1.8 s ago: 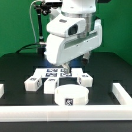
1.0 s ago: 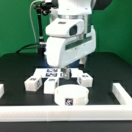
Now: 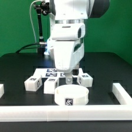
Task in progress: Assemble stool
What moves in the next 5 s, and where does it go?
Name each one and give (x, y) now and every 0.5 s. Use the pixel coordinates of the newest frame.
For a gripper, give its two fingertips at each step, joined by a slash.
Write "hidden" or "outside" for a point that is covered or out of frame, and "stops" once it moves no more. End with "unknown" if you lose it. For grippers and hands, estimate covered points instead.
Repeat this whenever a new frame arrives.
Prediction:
round white stool seat: (72, 95) (72, 95) (72, 95) (72, 95) (71, 96) (71, 96) (76, 97) (89, 99) (98, 101) (103, 100) (104, 100)
gripper: (70, 82)/(75, 76) (72, 85)/(75, 78) (72, 90)/(75, 83) (71, 93)/(74, 85) (72, 90)/(73, 88) (73, 89)/(73, 89) (76, 89)/(76, 89) (90, 93)/(90, 92) (99, 94)/(99, 93) (104, 93)/(105, 93) (105, 95)/(106, 91)

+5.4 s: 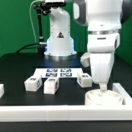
gripper: (105, 90)/(107, 83) (94, 74)/(99, 69) (90, 74)/(97, 68) (85, 74)/(99, 70) (80, 75)/(99, 72) (80, 76)/(100, 73) (78, 76)/(97, 74) (77, 75)/(96, 74) (76, 74)/(95, 73) (75, 77)/(94, 76) (76, 79)/(95, 77)

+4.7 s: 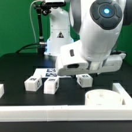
white stool leg: (85, 80) (85, 80) (85, 79) (85, 79) (86, 77) (89, 68) (93, 69) (95, 71) (95, 72) (95, 71) (96, 73)
gripper: (75, 78)/(94, 76) (77, 80)/(95, 78) (77, 82)/(95, 80) (80, 83)/(92, 82) (83, 80)/(93, 78) (85, 70)/(95, 68) (88, 73)/(99, 71) (90, 72)/(102, 70) (90, 70)/(102, 68) (87, 69)/(100, 68) (89, 67)/(102, 66)

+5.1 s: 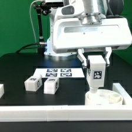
white stool leg: (96, 73) (99, 75) (106, 78) (106, 81) (106, 84) (106, 86) (107, 85) (108, 86) stops
gripper: (89, 67)/(103, 66) (94, 70)/(107, 68) (100, 72)/(113, 71) (100, 76)/(113, 75) (100, 79)/(113, 78) (99, 81)/(112, 80) (101, 80)/(114, 78) (102, 80)/(115, 79) (102, 81)/(115, 80) (96, 81)/(121, 79) (95, 70)/(121, 67)

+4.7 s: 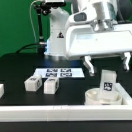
white stool leg: (108, 86) (108, 86) (108, 86) (108, 86) (108, 86) (108, 86) (107, 86) (107, 86) (110, 86) (114, 86) (117, 87)
gripper: (97, 76)/(122, 74) (95, 70)/(121, 68) (95, 74)/(121, 70) (97, 72)/(122, 68) (92, 74)/(119, 71) (94, 75)/(121, 73) (97, 77)/(119, 76) (101, 78)/(114, 77) (102, 78)/(115, 78) (107, 77)/(117, 79) (112, 77)/(119, 80)

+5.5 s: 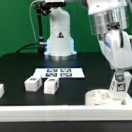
gripper: (117, 76)/(120, 80) (117, 74)/(123, 80) (118, 69)/(129, 74) (113, 70)/outside (113, 70)/outside (115, 71)/outside (117, 73)/outside (121, 77)/(129, 71) (122, 80)/(121, 74) (120, 81)/(118, 77) (119, 81)/(118, 78)

